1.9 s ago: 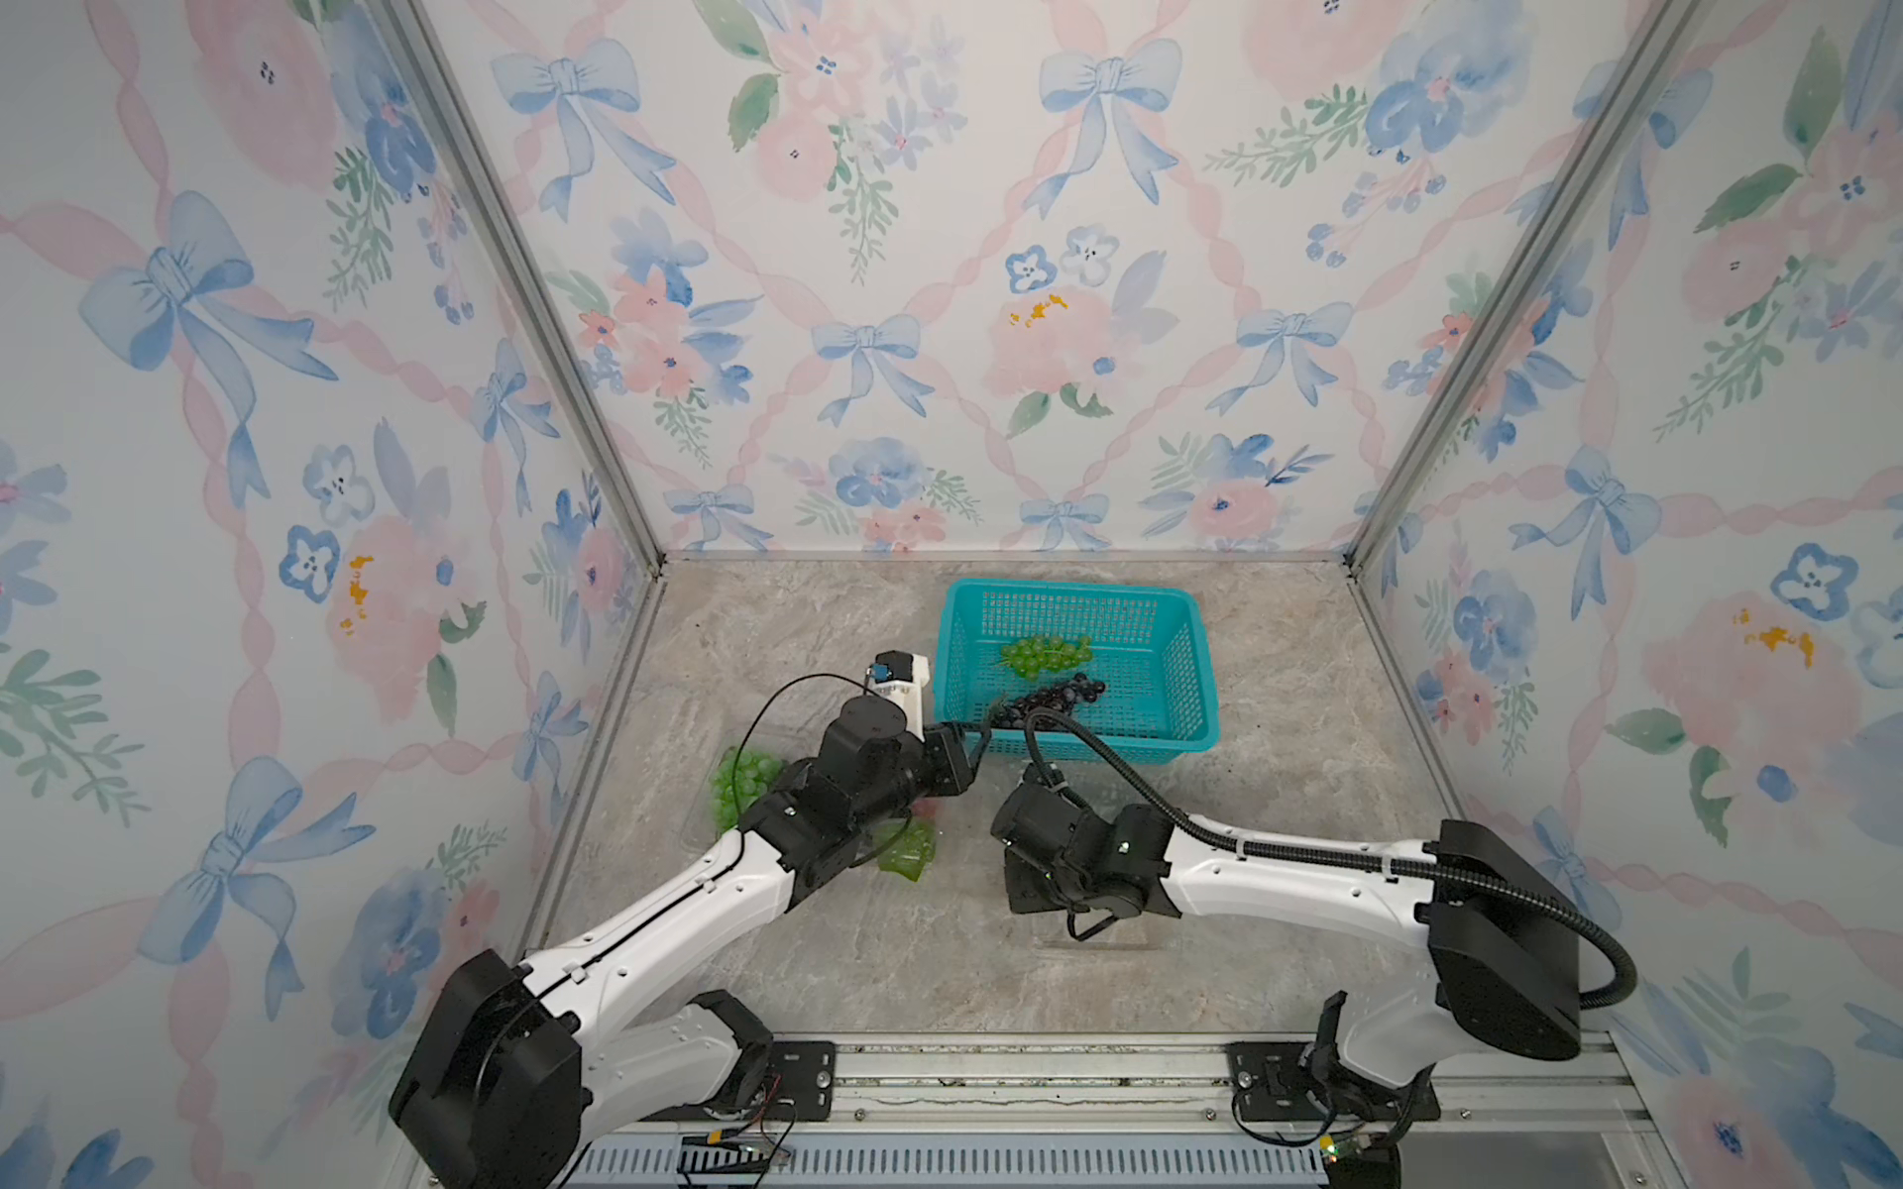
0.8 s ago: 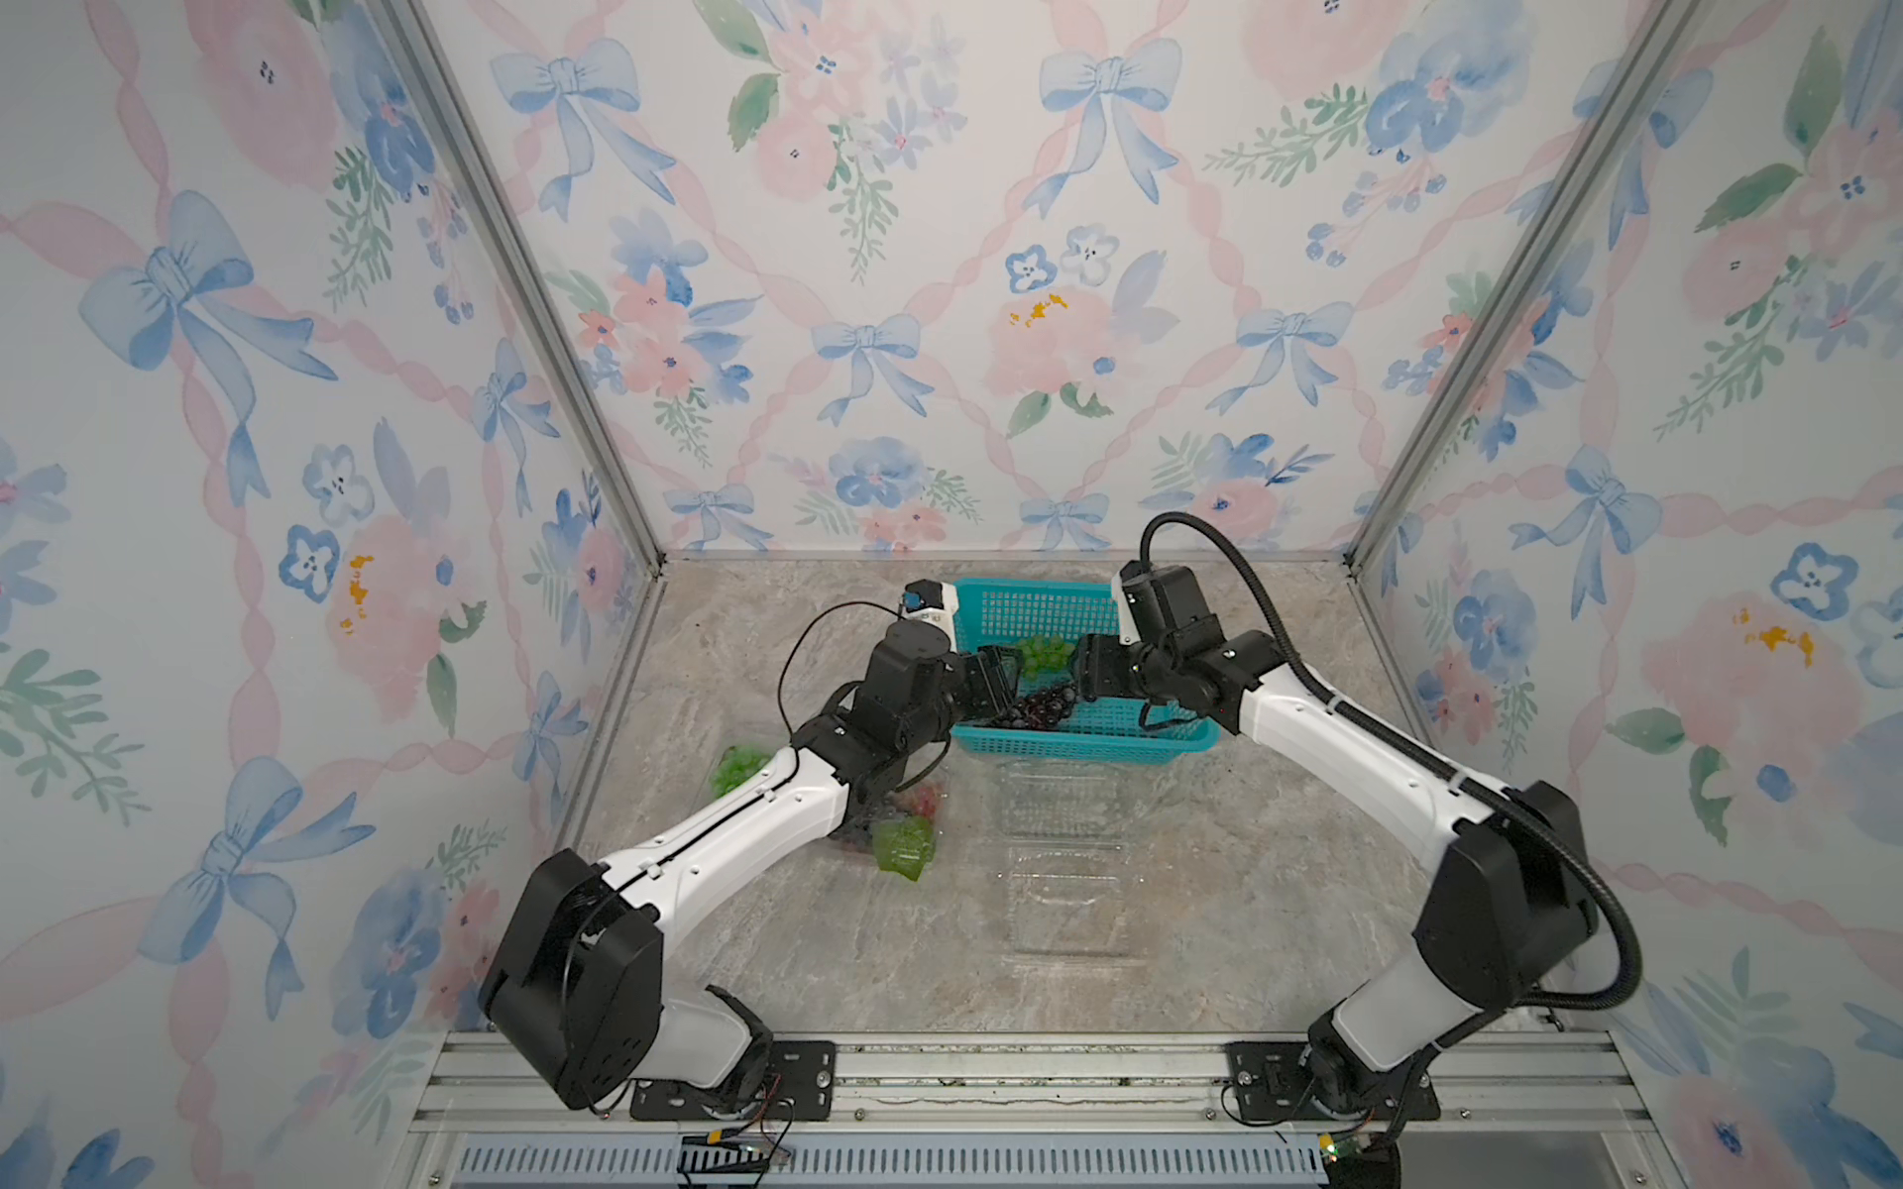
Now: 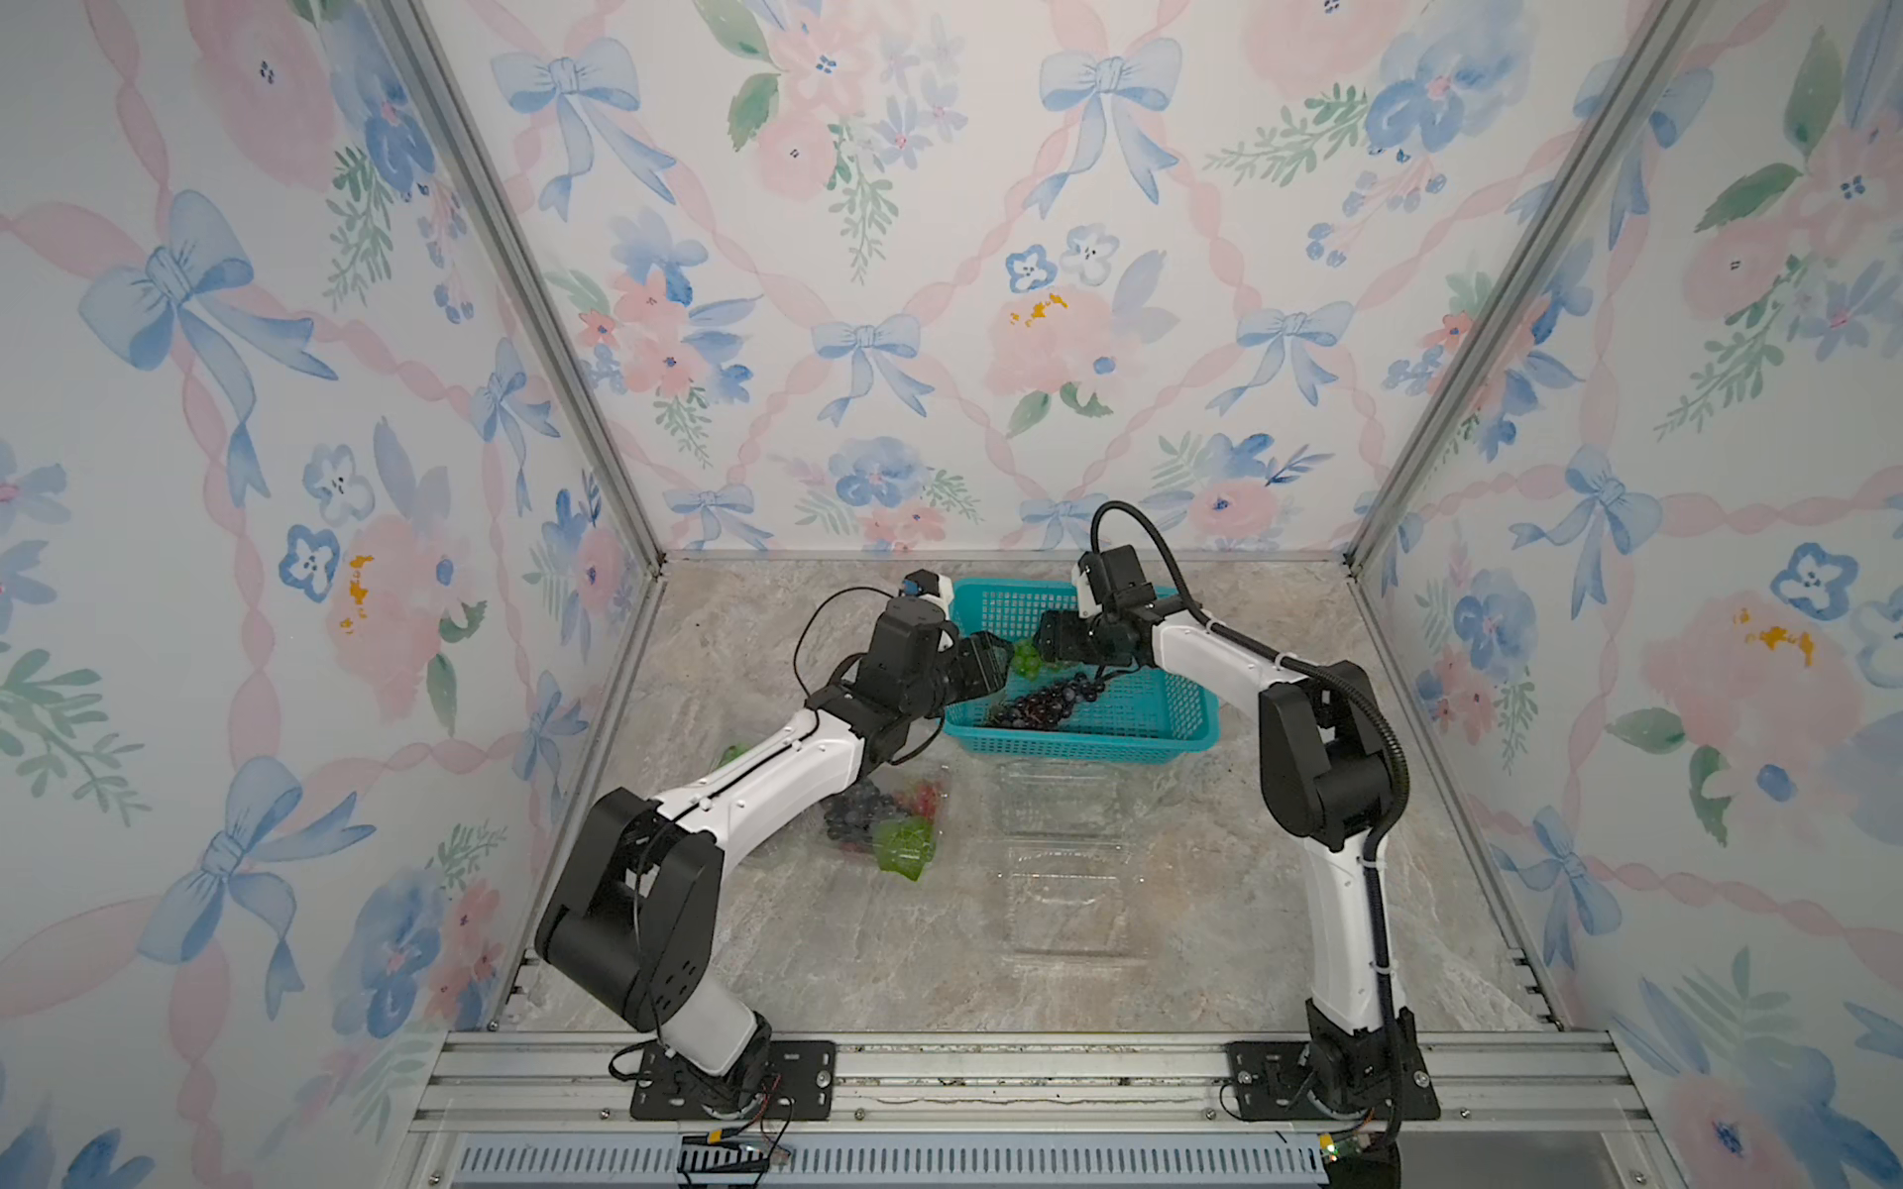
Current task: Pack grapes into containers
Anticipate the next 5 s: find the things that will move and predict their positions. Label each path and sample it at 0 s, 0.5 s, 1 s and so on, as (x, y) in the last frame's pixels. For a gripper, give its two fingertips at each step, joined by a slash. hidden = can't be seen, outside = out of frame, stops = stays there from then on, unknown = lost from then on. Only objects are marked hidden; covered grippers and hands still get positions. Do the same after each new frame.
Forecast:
green grape bunch: (1044, 654) (1040, 658) (1038, 660) (1038, 660) (1043, 653) (1056, 635) (1063, 671) (1060, 828) (1057, 895) (1056, 916) (1056, 916)
robot's right gripper: (1037, 640)/(1088, 644) (1041, 635)/(1073, 637) (1036, 653)/(1070, 656) (1036, 660)/(1055, 662) (1043, 663)/(1045, 663) (1059, 615)/(1061, 615) (1075, 642)/(1077, 642) (1058, 811)/(1059, 810) (1050, 874)/(1070, 865) (1073, 773)/(1114, 768) (1049, 672)/(1091, 677)

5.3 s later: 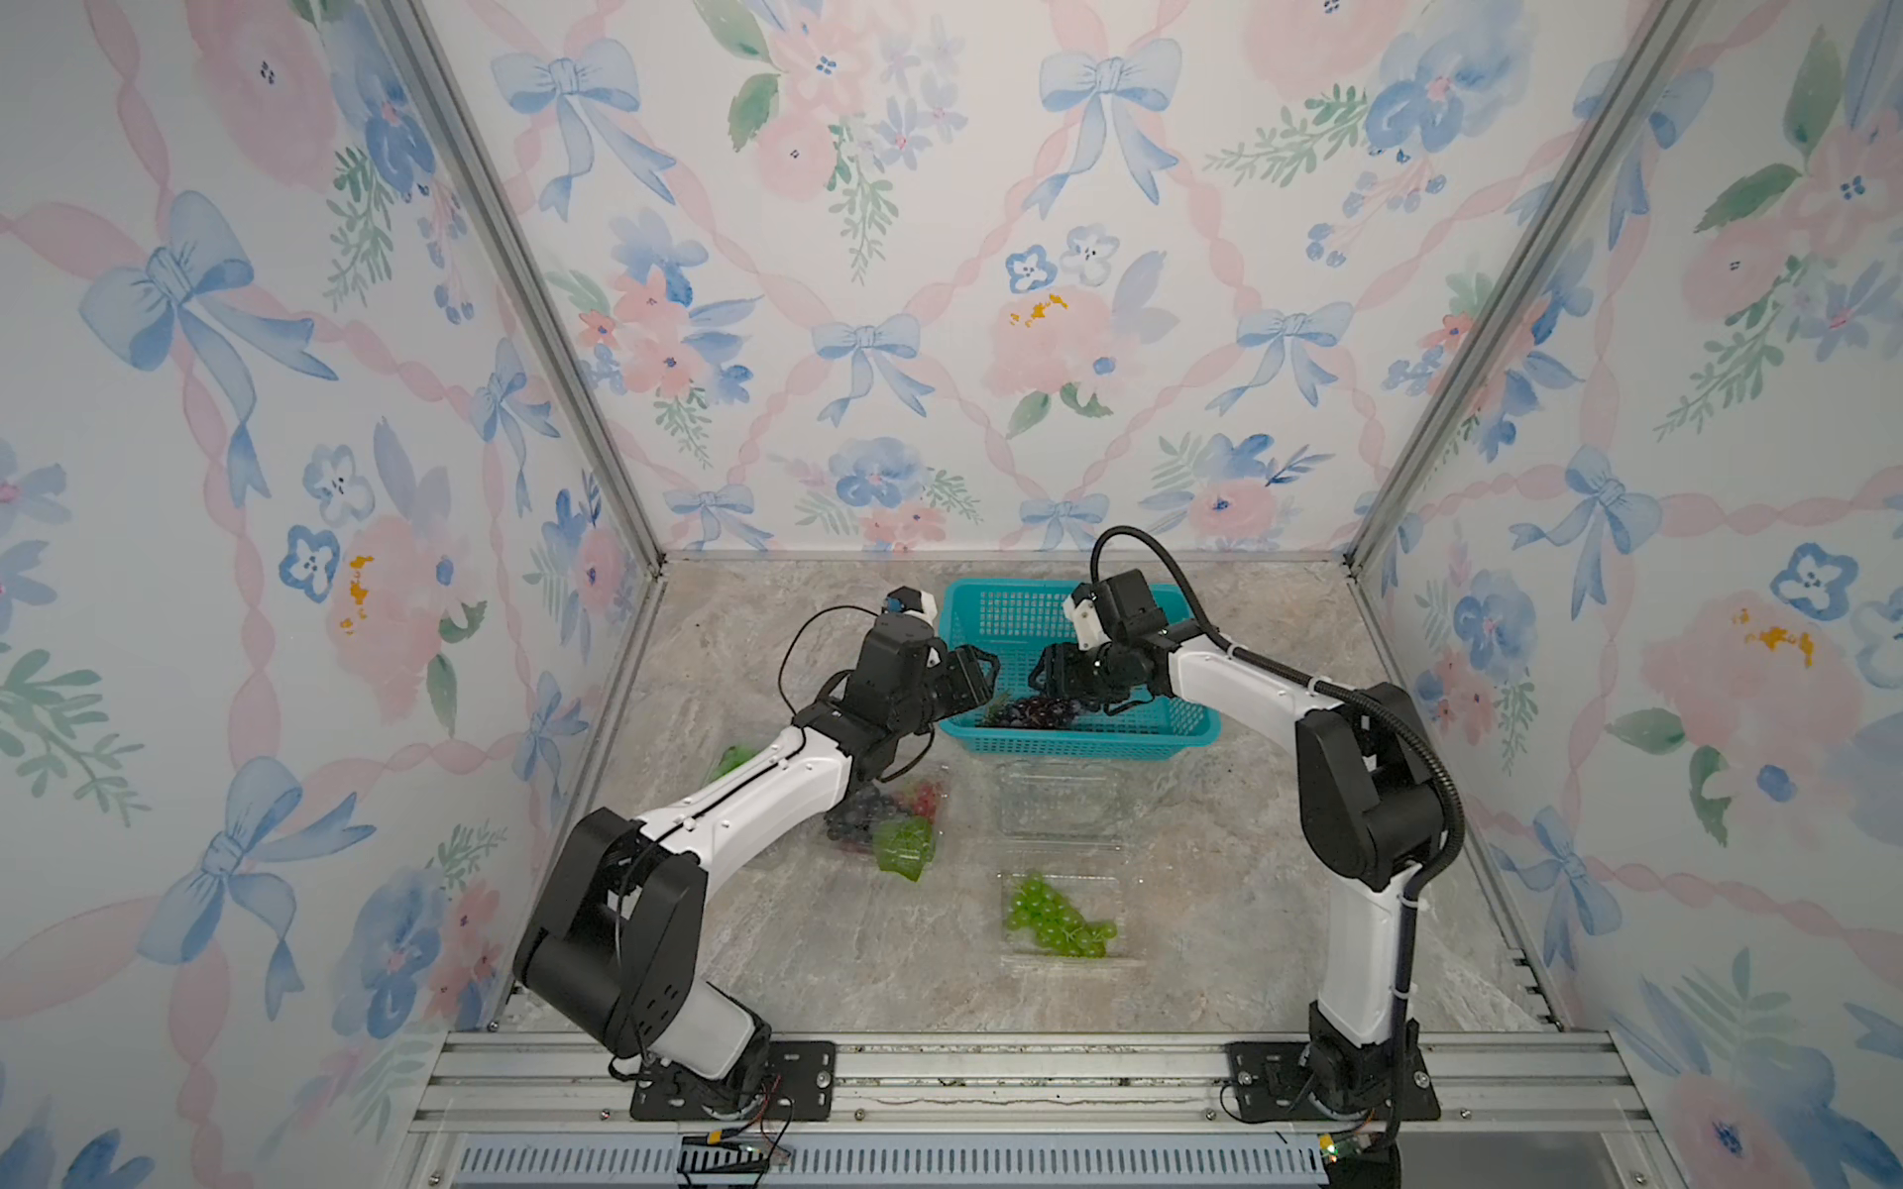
dark purple grape bunch: (1047, 704) (1047, 707) (1050, 697) (1054, 686) (1058, 675) (1071, 700) (1082, 769) (1069, 851) (1048, 870) (1052, 890) (1060, 891)
robot's left gripper: (966, 673)/(997, 662) (968, 675)/(998, 663) (968, 675)/(998, 663) (968, 672)/(998, 661) (965, 665)/(995, 653) (963, 657)/(993, 645) (950, 660)/(980, 649) (951, 692)/(982, 683) (951, 694)/(981, 685) (952, 695)/(983, 686) (976, 737)/(1008, 732)
robot's right gripper: (1030, 680)/(1068, 684) (1022, 701)/(1059, 699) (1034, 710)/(1059, 708) (1043, 701)/(1045, 701) (1064, 639)/(1066, 639) (1091, 639)/(1092, 639) (1095, 719)/(1097, 718) (1083, 814)/(1085, 813) (1055, 828)/(1057, 827) (1077, 874)/(1079, 873) (1096, 884)/(1129, 878)

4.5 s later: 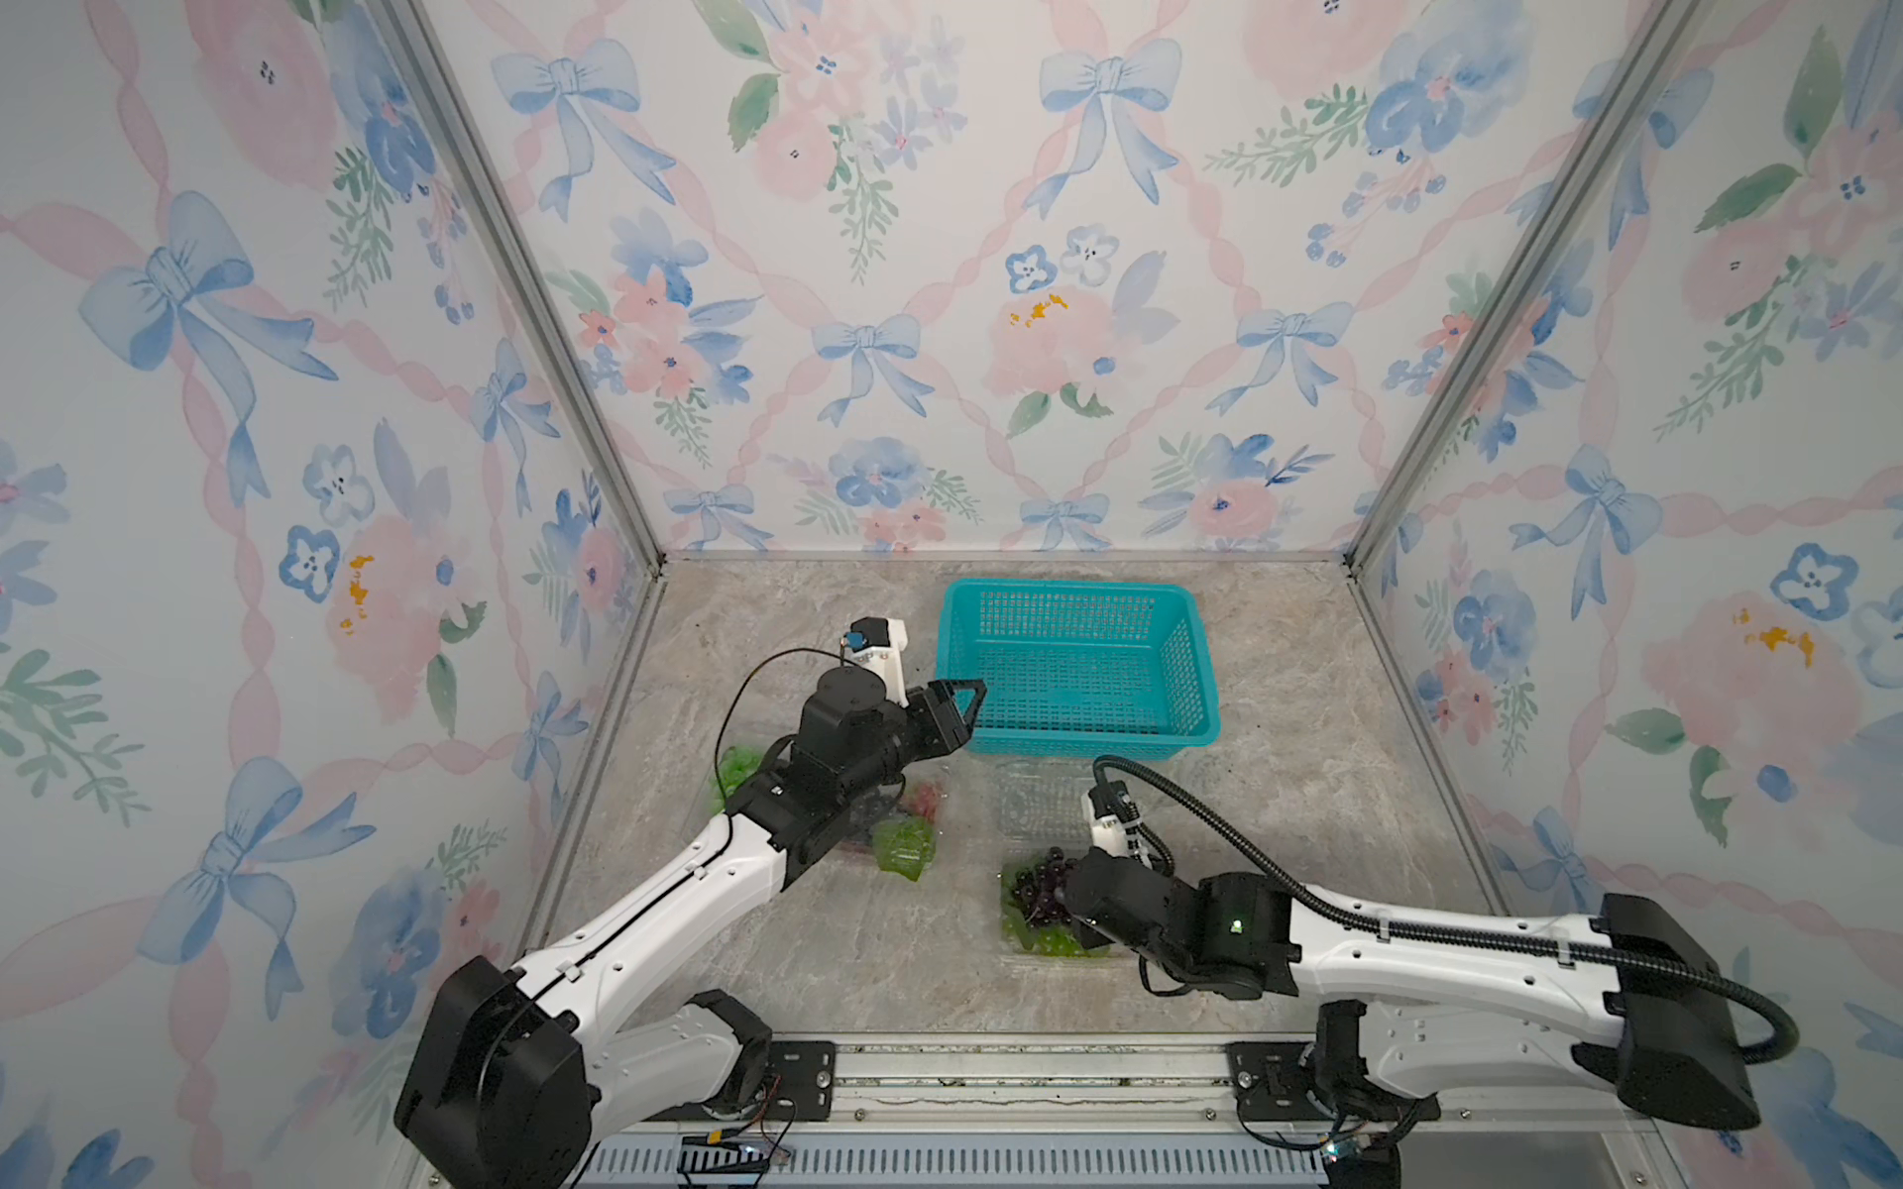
dark purple grape bunch: (1053, 892) (1061, 891) (1070, 890) (1076, 889) (1076, 889) (1076, 889) (1076, 889) (1080, 910) stops
robot's left gripper: (952, 695)/(983, 687) (978, 743)/(1009, 738) (1001, 833)/(1030, 831) (995, 819)/(1029, 811) (968, 795)/(1000, 782) (981, 797)/(1021, 784) (997, 797)/(1037, 787) (1001, 803)/(1042, 793) (1000, 809)/(1040, 801) (1003, 800)/(1043, 792) (1015, 784)/(1054, 774)
robot's right gripper: (1079, 876)/(1081, 875) (1098, 882)/(1132, 876) (1131, 852)/(1161, 852) (1124, 823)/(1165, 832) (1115, 802)/(1157, 814) (1098, 797)/(1140, 809) (1086, 785)/(1122, 798) (1090, 800)/(1128, 813) (1094, 810)/(1133, 820) stops

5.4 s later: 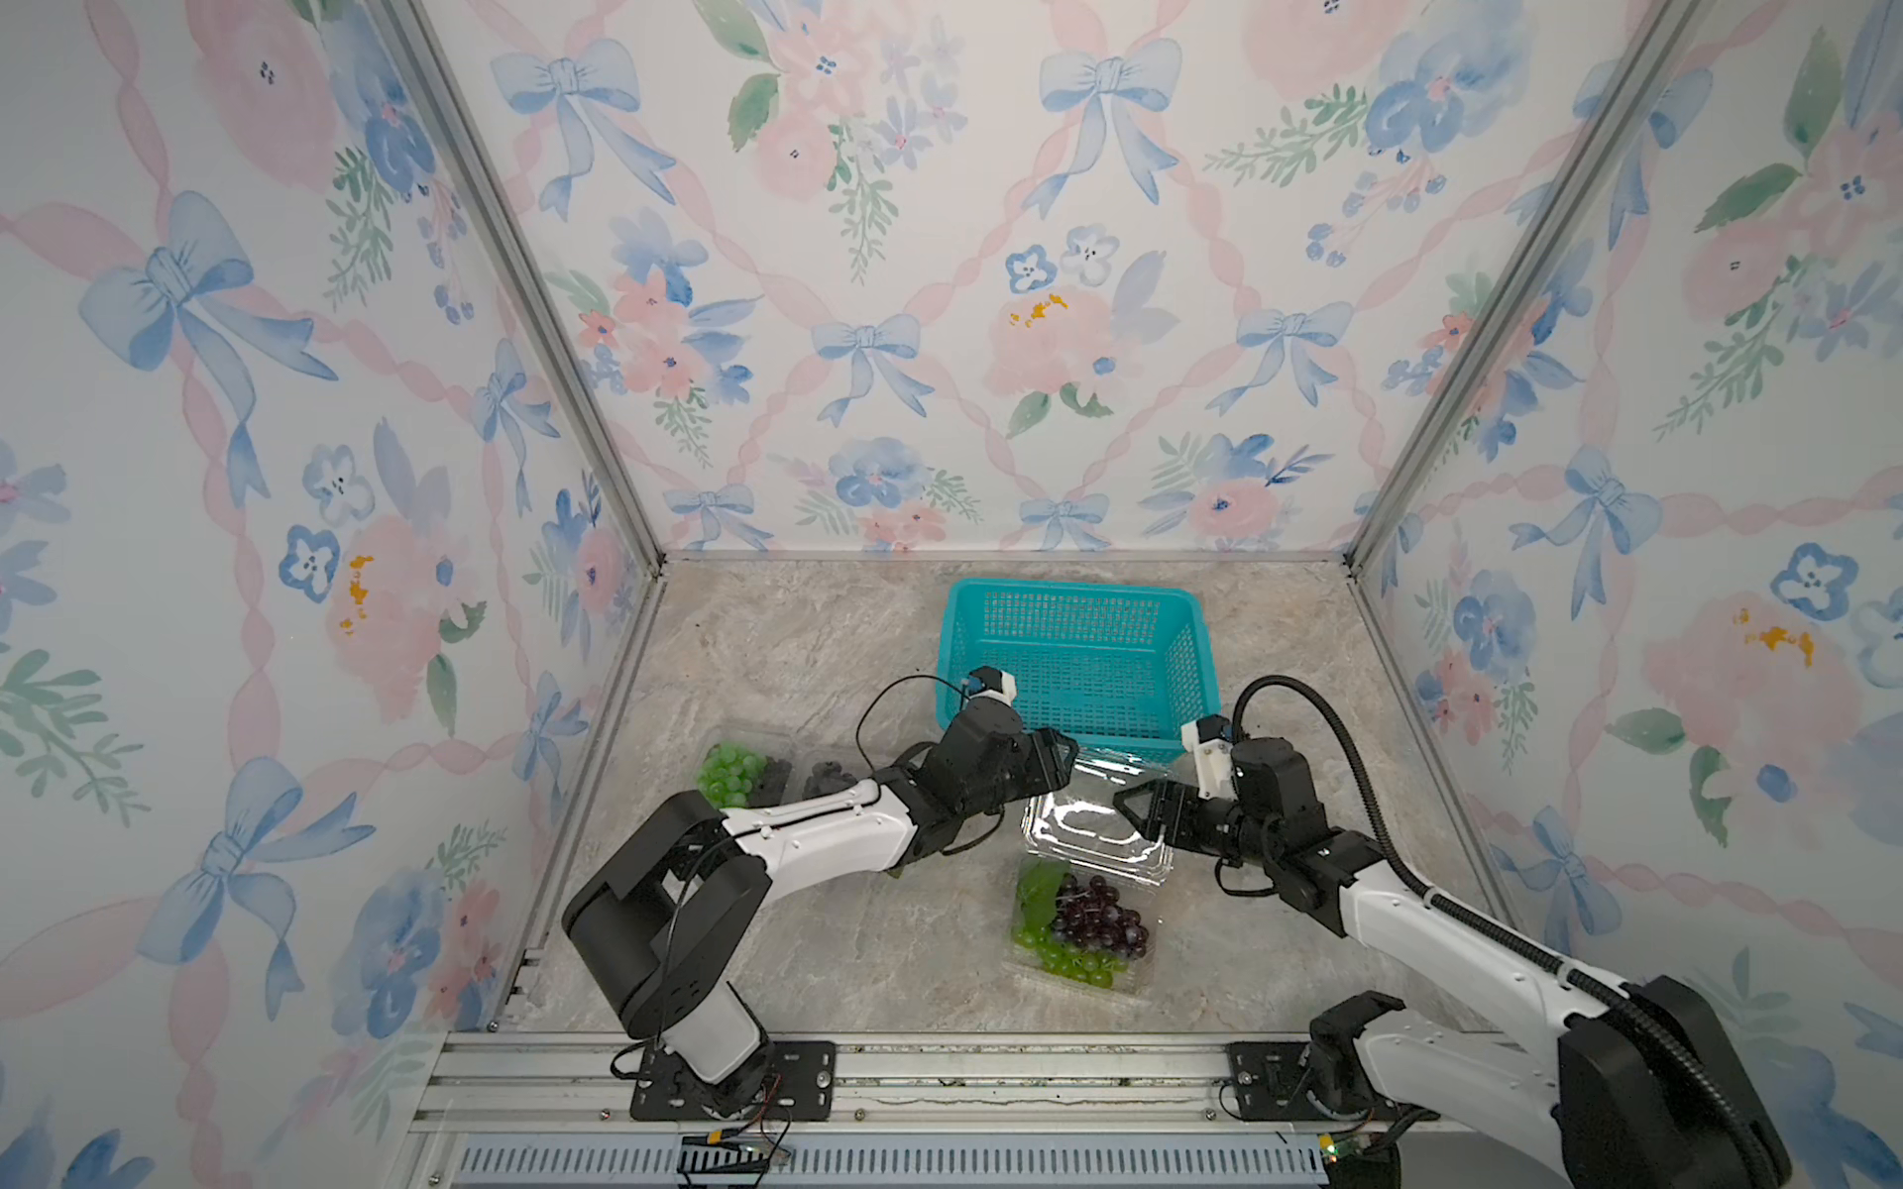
clear plastic clamshell container: (1088, 871) (1094, 871) (1088, 880) (1079, 896) (1074, 911) stops
robot's left gripper: (1039, 758)/(1077, 748) (1067, 725)/(1105, 715) (1042, 712)/(1079, 702) (993, 770)/(1032, 761) (971, 791)/(1009, 782) (950, 826)/(988, 817) (947, 876)/(977, 871) (962, 926)/(983, 924) (967, 949)/(985, 947) (978, 955)/(993, 953) (994, 959)/(998, 958)
robot's right gripper: (1117, 799)/(1155, 809) (1129, 786)/(1164, 796) (1126, 787)/(1156, 792) (1099, 846)/(1127, 836) (1088, 870)/(1116, 851) (1050, 911)/(1079, 886) (1014, 936)/(1044, 911) (1003, 918)/(1036, 899) stops

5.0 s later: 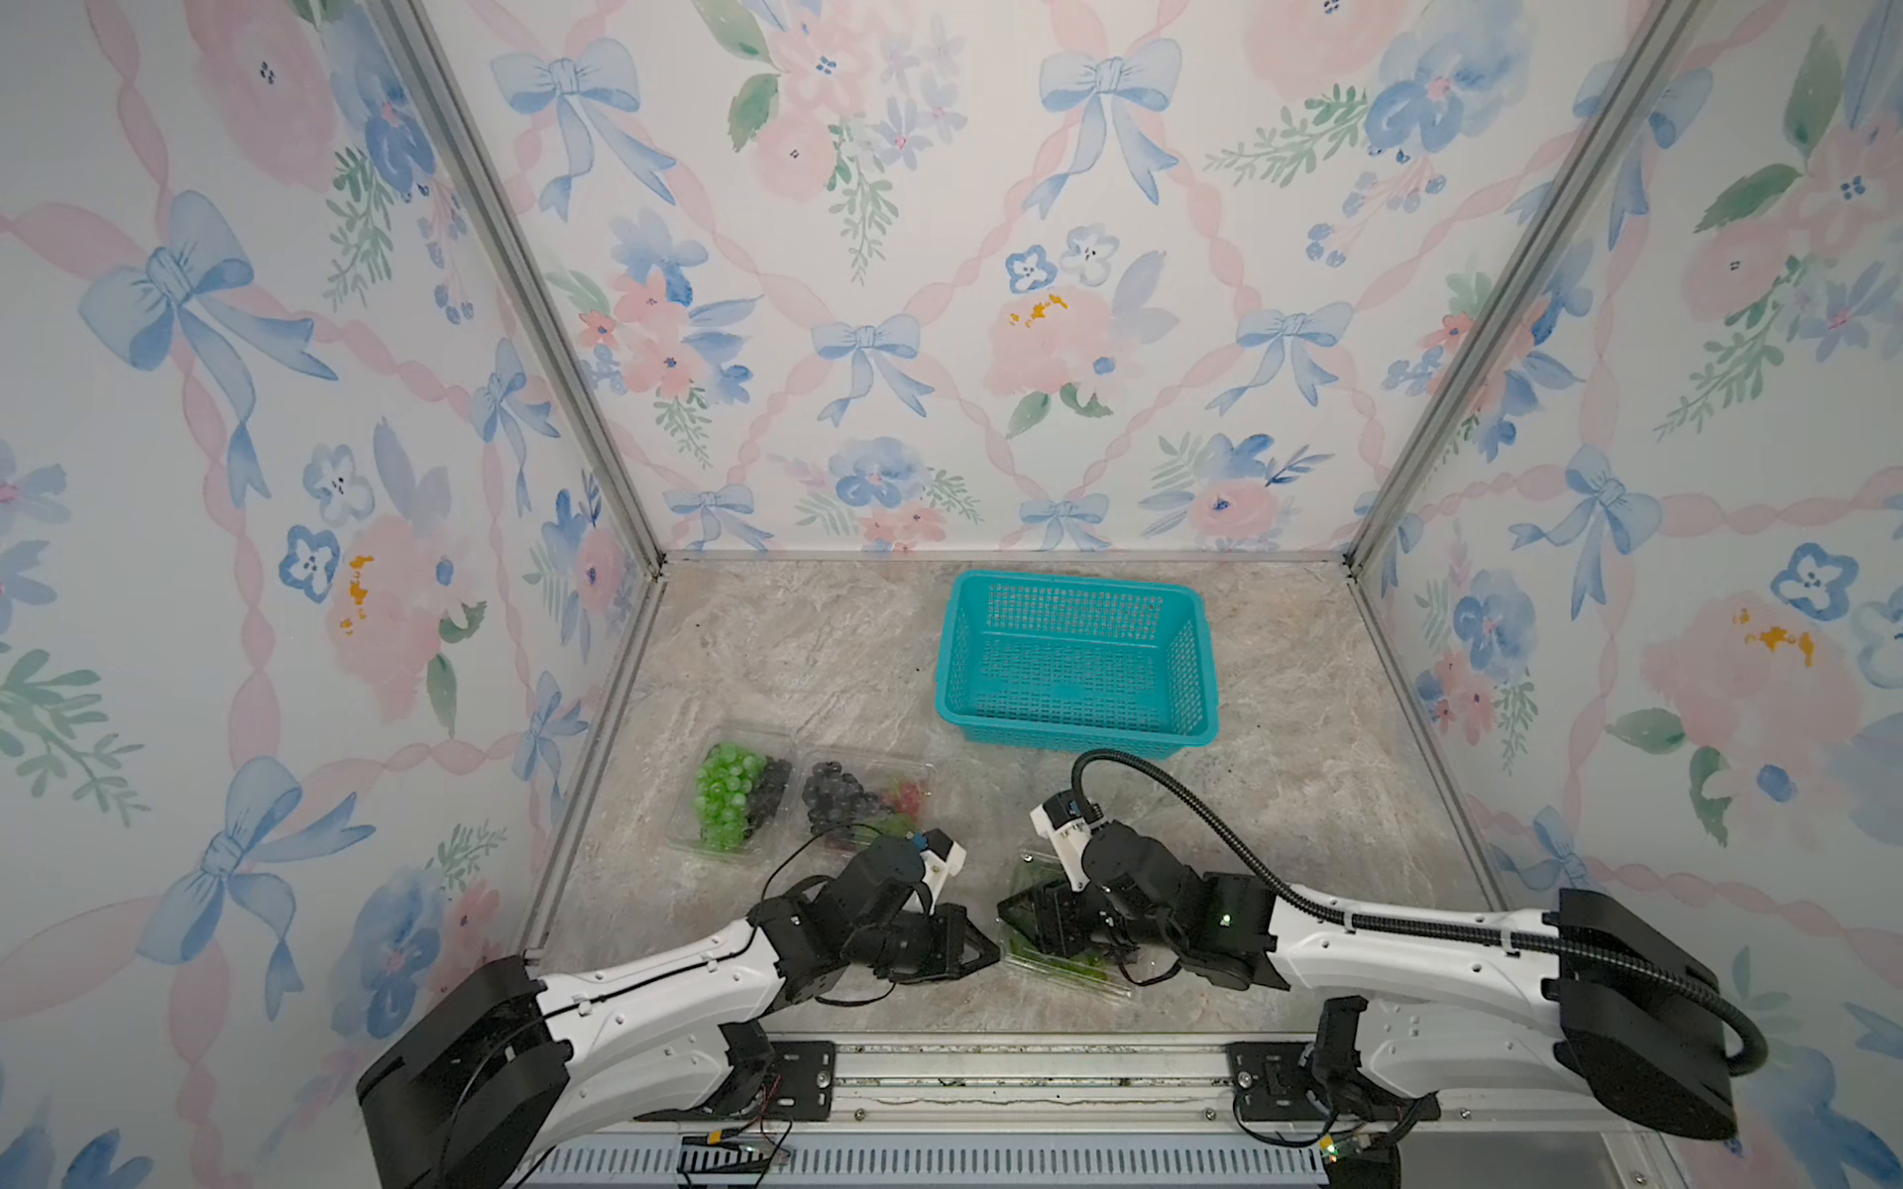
green grape bunch: (1056, 942) (1061, 937) (1061, 939) (1052, 927) (1040, 913) (1012, 896) (1005, 892) (1005, 892) (1001, 892) (993, 888) (986, 882)
dark purple grape bunch: (1076, 919) (1082, 910) (1085, 910) (1073, 896) (1058, 881) (1033, 864) (1024, 859) (1023, 859) (1016, 857) stops
clear plastic clamshell container: (1073, 921) (1082, 916) (1082, 916) (1070, 902) (1055, 887) (1025, 872) (1017, 868) (1017, 868) (1010, 866) (1001, 862) (995, 857)
robot's left gripper: (992, 958)/(997, 958) (995, 953)/(1005, 950) (996, 923)/(1020, 918) (1011, 907)/(1037, 903) (990, 856)/(1013, 848) (1004, 834)/(1028, 828) (1043, 836)/(1067, 834) stops
robot's right gripper: (1001, 912)/(1031, 899) (1023, 913)/(1057, 898) (1107, 952)/(1160, 940) (1102, 951)/(1154, 954) (1082, 893)/(1128, 909) (1067, 825)/(1109, 837) (1108, 882)/(1125, 887) (1098, 890)/(1110, 894) (1085, 892)/(1097, 896) (1077, 891)/(1090, 896) (1069, 888)/(1077, 891)

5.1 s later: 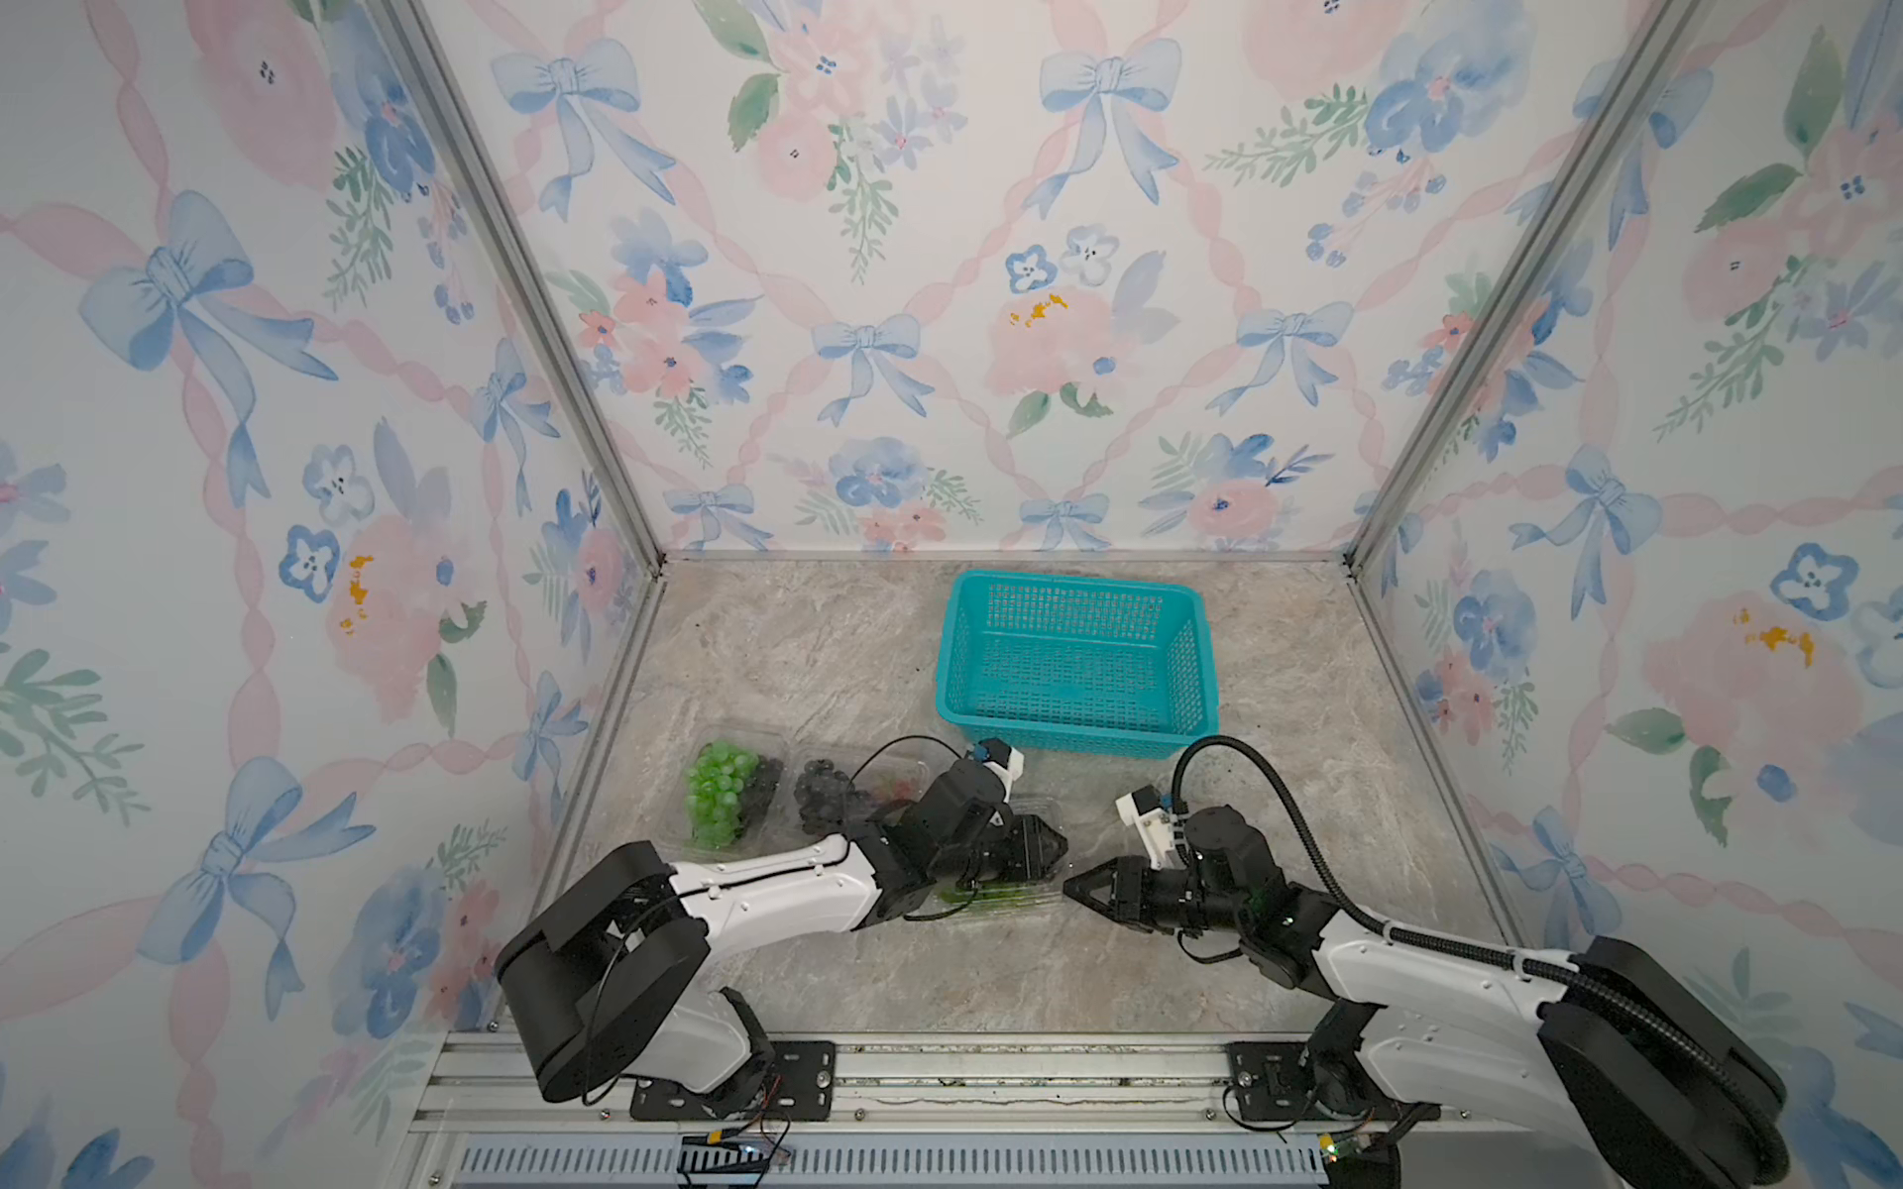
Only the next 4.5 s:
robot's left gripper: (1043, 849)/(1066, 847) (1044, 847)/(1066, 845) (1040, 847)/(1062, 845) (1038, 849)/(1060, 848) (1037, 845)/(1060, 843) (972, 693)/(1050, 701) (766, 715)/(847, 702) (703, 738)/(779, 716) (734, 728)/(808, 720) (742, 724)/(815, 719)
robot's right gripper: (1065, 890)/(1076, 894) (1069, 888)/(1080, 893) (1067, 897)/(1077, 901) (1060, 896)/(1065, 898) (1058, 896)/(1071, 901) (1156, 774)/(1215, 782) (1254, 759)/(1333, 775) (1252, 760)/(1331, 770) (1253, 739)/(1330, 750) (1247, 736)/(1323, 746)

